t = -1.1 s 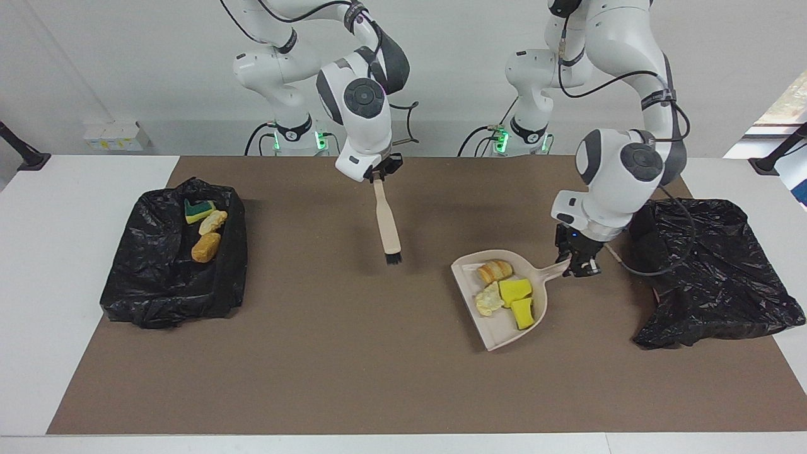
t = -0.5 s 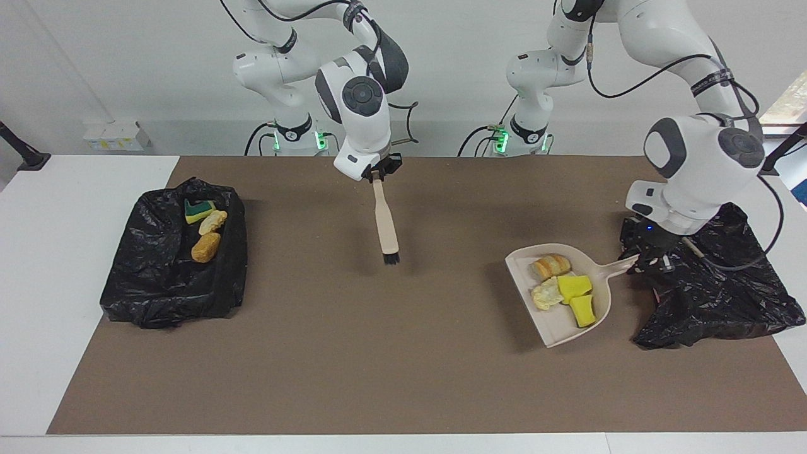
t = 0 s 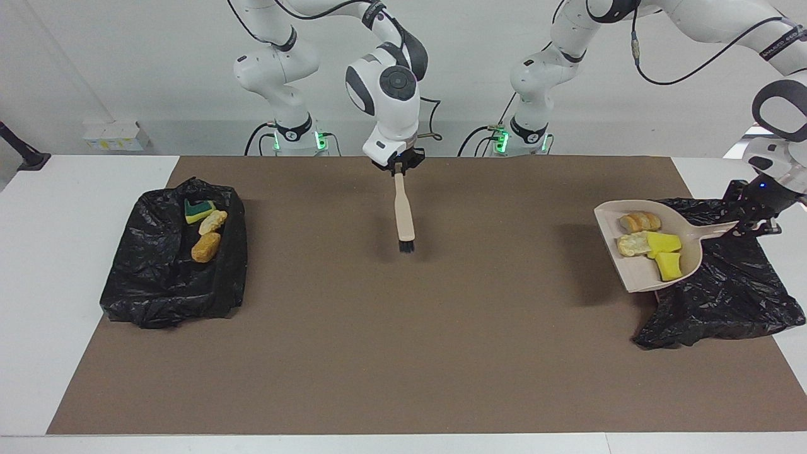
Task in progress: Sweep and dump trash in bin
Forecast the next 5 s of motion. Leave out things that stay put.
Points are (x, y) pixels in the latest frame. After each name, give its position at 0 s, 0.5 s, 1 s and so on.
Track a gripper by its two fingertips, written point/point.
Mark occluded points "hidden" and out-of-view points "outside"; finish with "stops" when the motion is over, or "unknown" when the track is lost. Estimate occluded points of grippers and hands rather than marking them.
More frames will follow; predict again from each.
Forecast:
beige hand brush: (403, 211) (409, 197) (410, 190) stops
beige dustpan: (651, 243) (694, 227) (726, 231) (769, 243) (775, 237) (760, 219) (681, 245) (631, 256) (594, 259) (540, 264) (461, 272)
golden bread roll: (639, 222) (683, 207) (714, 209) (730, 228) (690, 261) (690, 261) hidden (690, 261) stops
pale bread chunk: (634, 243) (675, 227) (703, 231) (720, 248) (676, 224) (675, 224) hidden (675, 224) stops
yellow sponge piece: (663, 242) (707, 227) (739, 227) (763, 244) (728, 258) (723, 259) hidden (723, 259) stops
yellow sponge piece: (668, 265) (713, 247) (745, 248) (769, 266) (739, 279) stops
robot's left gripper: (727, 222)/(734, 233) (793, 203)/(801, 213) outside outside outside outside (719, 177)/(734, 183) (645, 187)/(661, 191) (546, 184)/(561, 186) (483, 178)/(497, 180) (447, 203)/(460, 205)
robot's right gripper: (396, 173)/(404, 172) (401, 160)/(409, 160) (402, 159)/(410, 159) (394, 164)/(413, 163) (374, 183)/(407, 185) (310, 180)/(349, 183) (257, 153)/(301, 160) (246, 154)/(291, 162) (229, 159)/(273, 168) (221, 160)/(264, 169) (223, 159)/(266, 167)

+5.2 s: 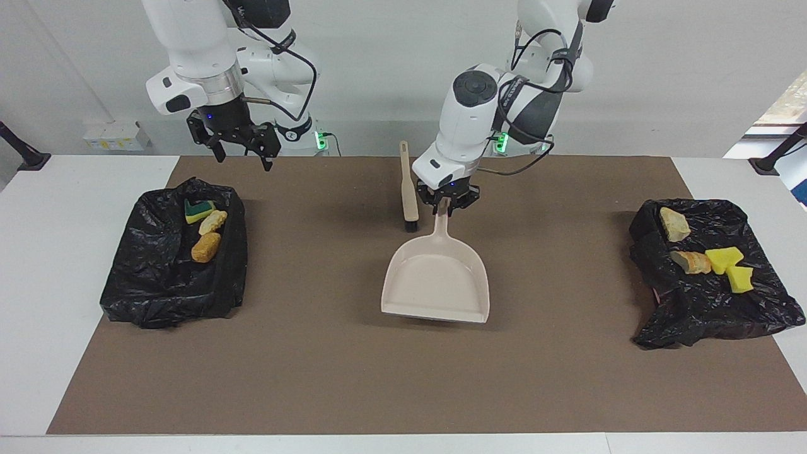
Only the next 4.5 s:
beige dustpan: (436, 275) (424, 290) stops
robot's left gripper: (435, 214)/(447, 216) (419, 234)/(431, 235) (417, 238)/(430, 239) (431, 238)/(467, 237) (497, 244)/(535, 242) (557, 232)/(598, 235) (585, 216)/(627, 219) (585, 214)/(627, 218) (614, 202)/(658, 203) (619, 155)/(667, 156)

